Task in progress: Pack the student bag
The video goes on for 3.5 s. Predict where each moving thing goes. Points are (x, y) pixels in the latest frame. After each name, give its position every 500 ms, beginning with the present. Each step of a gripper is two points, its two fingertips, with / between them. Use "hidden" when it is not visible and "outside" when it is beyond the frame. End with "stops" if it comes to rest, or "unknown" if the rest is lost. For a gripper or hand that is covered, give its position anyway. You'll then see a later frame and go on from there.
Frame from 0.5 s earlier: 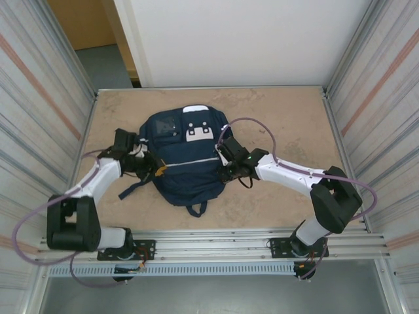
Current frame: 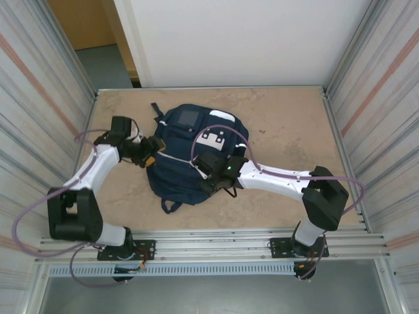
left gripper: (164, 148)/(153, 161) (170, 157)/(161, 167) (175, 167)/(168, 174) (170, 169)/(166, 176) (159, 167)/(157, 176) (149, 164)/(149, 176) (150, 156)/(150, 169) (152, 149)/(152, 162)
right gripper: (204, 187)/(209, 195) (206, 182)/(211, 190) (207, 177)/(212, 186) (226, 172)/(229, 182) (257, 167)/(256, 178) (287, 162)/(283, 174) (282, 154)/(279, 167) (277, 147)/(275, 159)

